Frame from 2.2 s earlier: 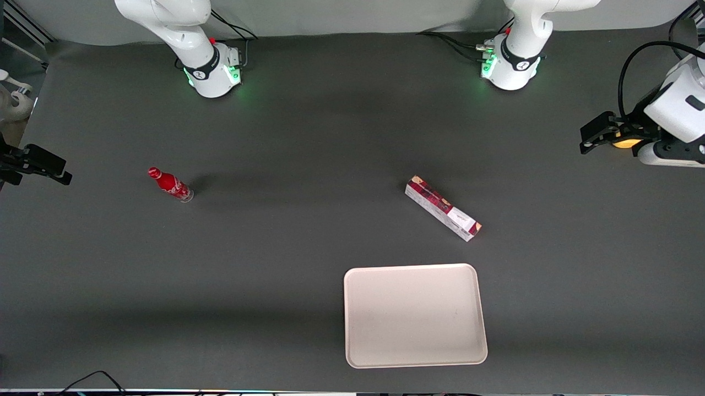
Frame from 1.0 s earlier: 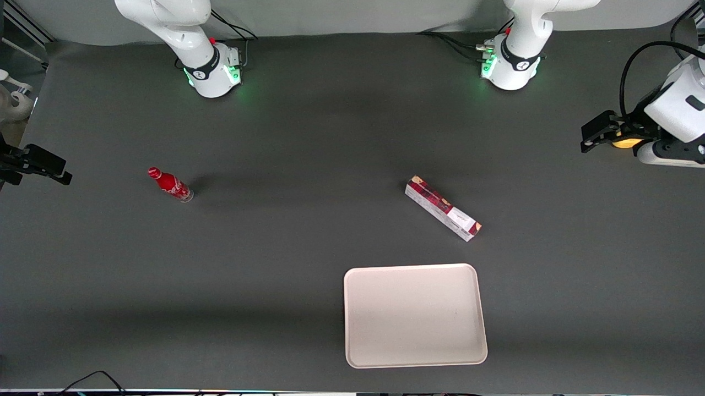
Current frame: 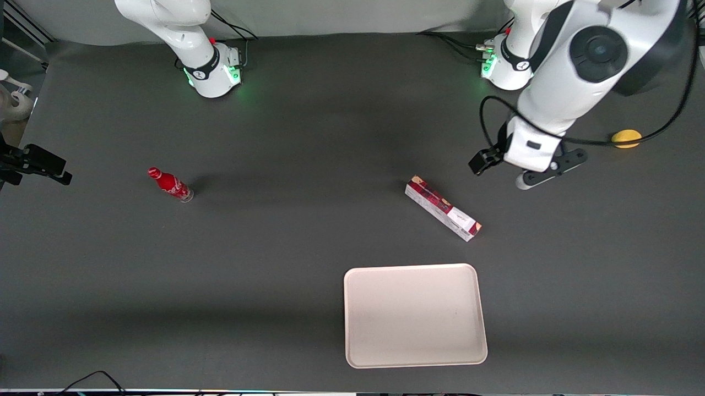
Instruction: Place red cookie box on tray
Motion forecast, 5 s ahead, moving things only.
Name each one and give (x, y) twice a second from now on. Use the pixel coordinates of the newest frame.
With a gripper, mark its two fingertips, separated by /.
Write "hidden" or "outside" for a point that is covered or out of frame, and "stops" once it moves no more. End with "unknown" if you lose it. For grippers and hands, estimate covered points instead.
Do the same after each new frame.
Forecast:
red cookie box: (443, 208) (443, 208) (443, 208) (443, 208) (443, 208) (443, 208) (445, 209) (449, 210) (466, 202) (483, 195) (478, 225)
gripper: (479, 171)/(513, 155) (446, 198)/(472, 180) (435, 212)/(460, 194) (433, 214)/(456, 197) (428, 215)/(451, 199) (429, 215)/(451, 201) (436, 211)/(441, 208) (442, 211)/(446, 209) (458, 180)/(464, 177) (478, 177)/(485, 176) (464, 231)/(471, 232)

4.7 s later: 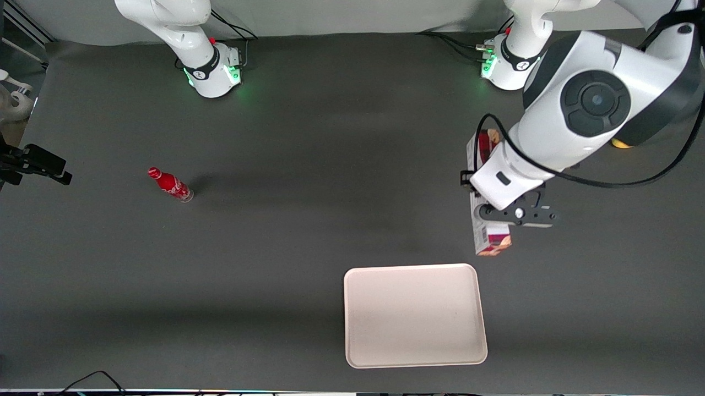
red cookie box: (489, 192) (472, 244) (470, 277) (474, 296) (471, 300) (469, 304) (468, 308) stops
gripper: (478, 194)/(485, 194) (459, 247)/(465, 247) (463, 279)/(468, 279) (465, 296)/(470, 296) (456, 298)/(461, 298) (463, 303)/(468, 303) (459, 306)/(467, 306) (451, 305)/(481, 305) (456, 309)/(488, 310) (467, 287)/(504, 291) (520, 233)/(560, 238)

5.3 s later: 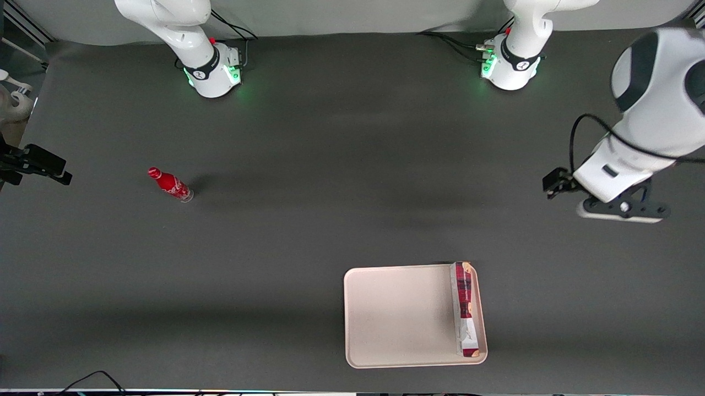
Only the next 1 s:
gripper: (549, 197)/(593, 200) (565, 172)/(609, 173) (571, 162)/(614, 162)

